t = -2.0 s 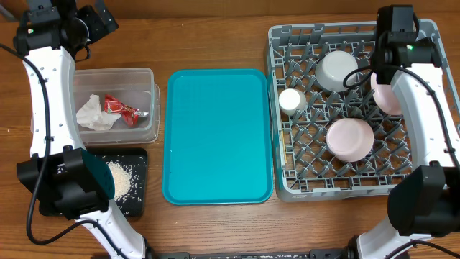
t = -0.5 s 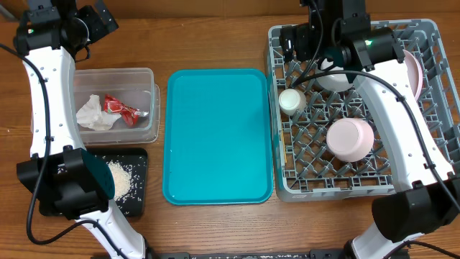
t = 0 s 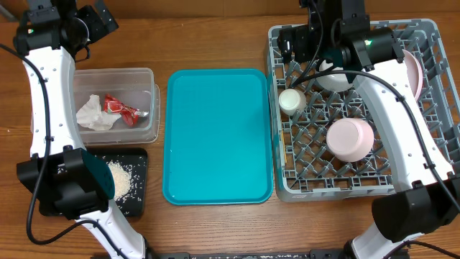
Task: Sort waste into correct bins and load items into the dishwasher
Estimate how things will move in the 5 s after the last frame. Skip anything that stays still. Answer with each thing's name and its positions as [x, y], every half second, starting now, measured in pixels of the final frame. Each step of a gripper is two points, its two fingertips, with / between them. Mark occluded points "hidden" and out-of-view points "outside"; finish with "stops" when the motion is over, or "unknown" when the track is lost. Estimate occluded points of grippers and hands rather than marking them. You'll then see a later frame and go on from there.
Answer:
robot's right gripper: [280, 47]/[316, 37] [285, 2]/outside [385, 11]/outside [398, 98]/[459, 91] [359, 127]/[406, 121] [340, 139]/[383, 130] [339, 143]/[381, 134] [330, 148]/[368, 142] [339, 146]/[377, 145] stops

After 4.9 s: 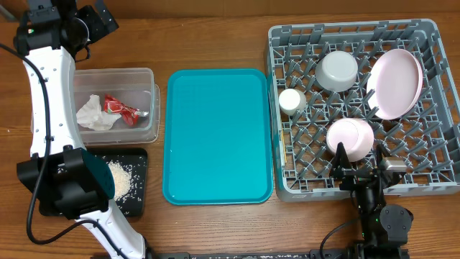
robot's left gripper: [82, 37]/[112, 17] [83, 40]/[113, 20] [67, 35]/[101, 13] outside/[55, 98] [21, 143]/[79, 126] [78, 140]/[117, 129] [89, 148]/[126, 139] [108, 157]/[141, 146] [109, 156]/[148, 150] [113, 154]/[153, 151] [113, 154]/[153, 151]

